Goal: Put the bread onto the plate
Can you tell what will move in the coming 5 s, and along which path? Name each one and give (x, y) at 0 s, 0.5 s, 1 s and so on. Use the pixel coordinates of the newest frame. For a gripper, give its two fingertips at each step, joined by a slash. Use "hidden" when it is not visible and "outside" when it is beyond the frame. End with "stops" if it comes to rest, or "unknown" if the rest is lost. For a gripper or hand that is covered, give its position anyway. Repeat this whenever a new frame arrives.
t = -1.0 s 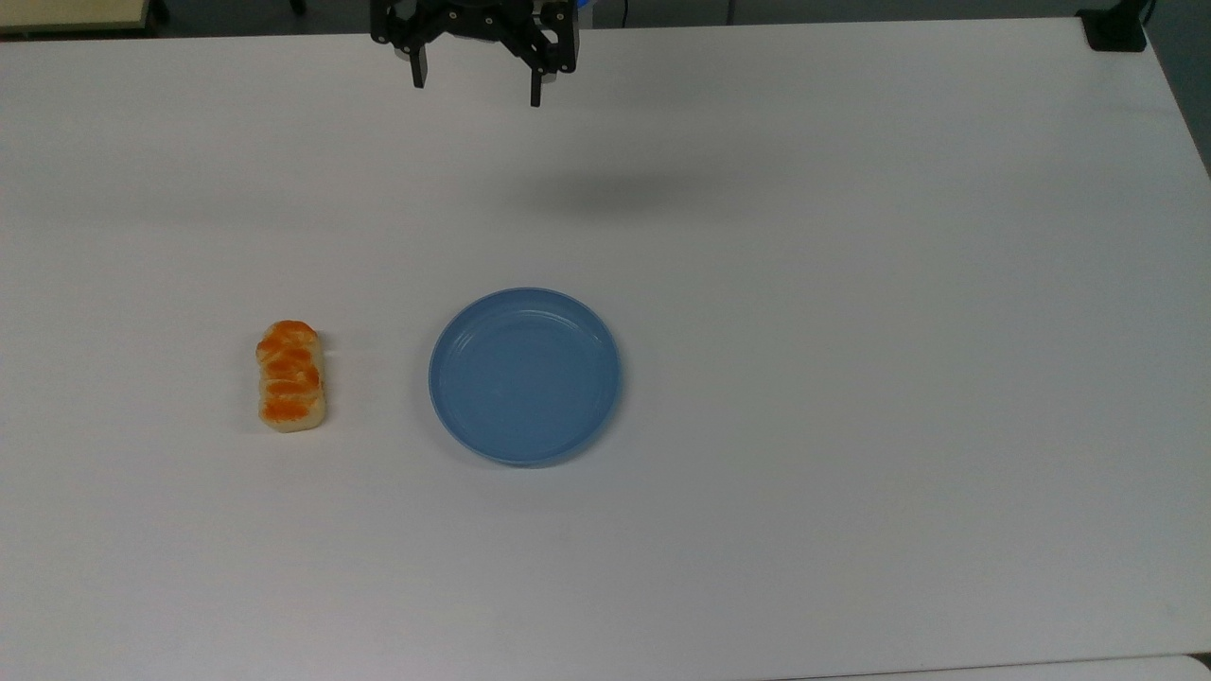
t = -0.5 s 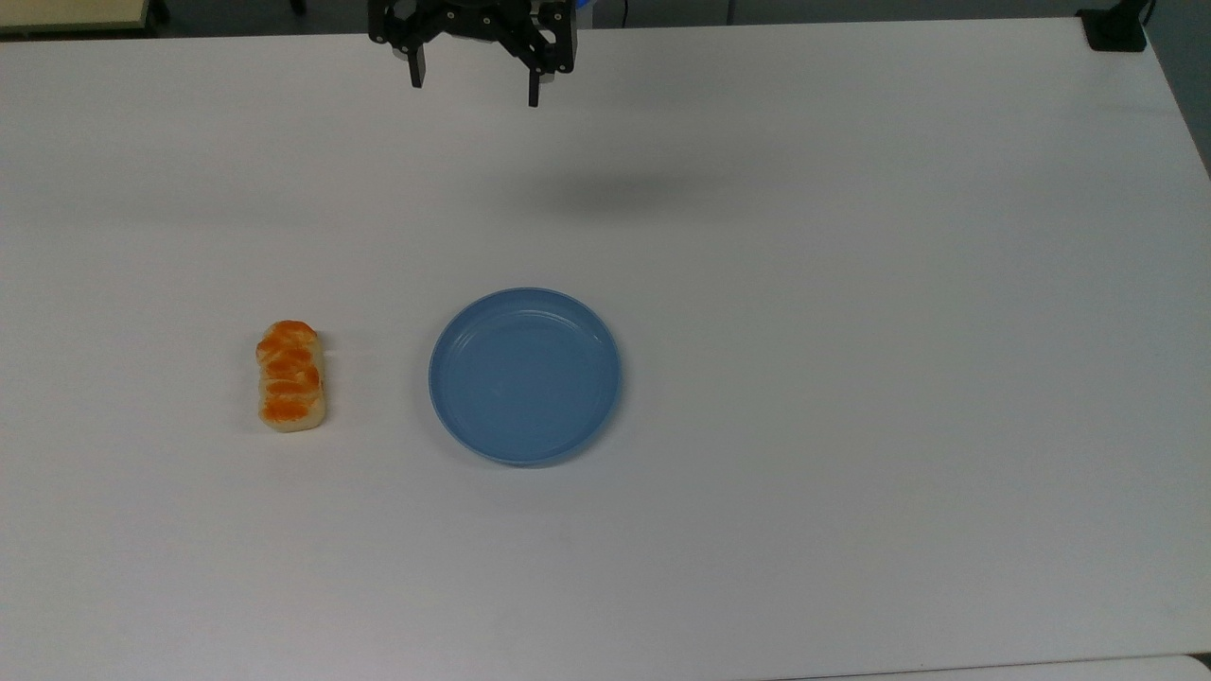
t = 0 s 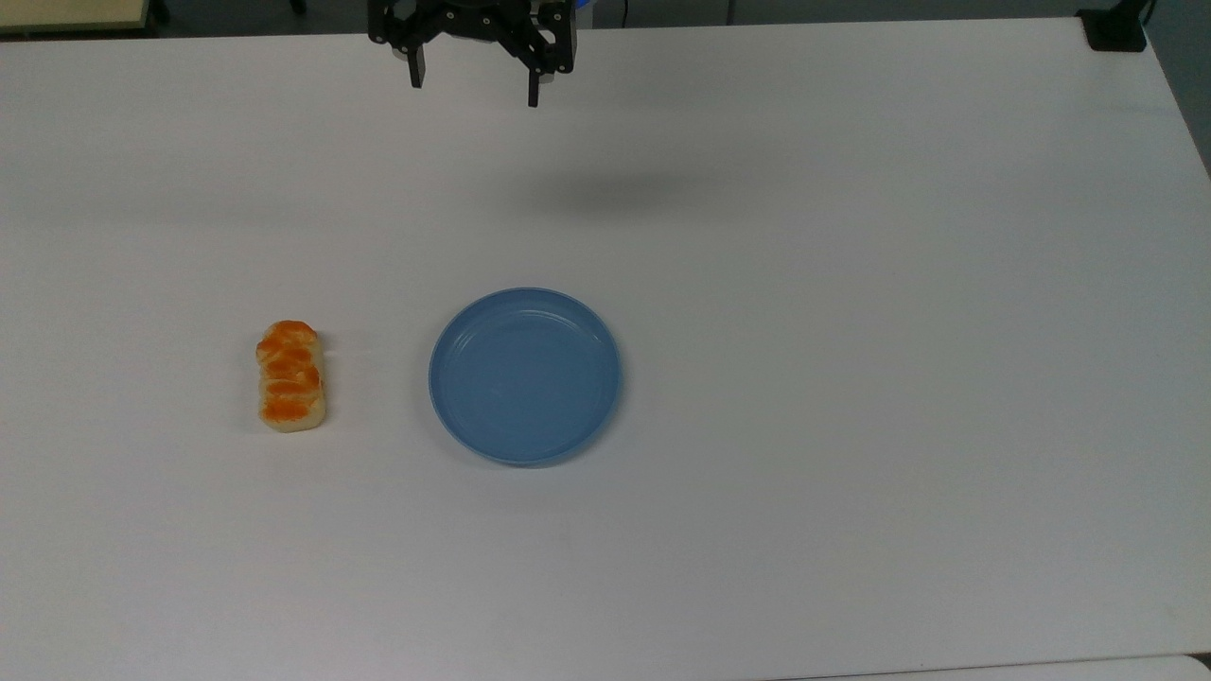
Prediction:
golden bread loaf: (291, 376) (291, 376) (291, 376) (291, 376) (291, 376) (282, 382) (429, 375) (518, 374) (530, 376) stops
gripper: (422, 81)/(527, 97) (359, 115)/(465, 124) (255, 241)/(353, 255) (231, 341)/(319, 356) (252, 377)/(331, 390) (274, 393)/(305, 397) (413, 388)/(443, 390) (507, 383)/(545, 384) (478, 378)/(563, 382) (457, 282)/(554, 290) (430, 99)/(537, 114)

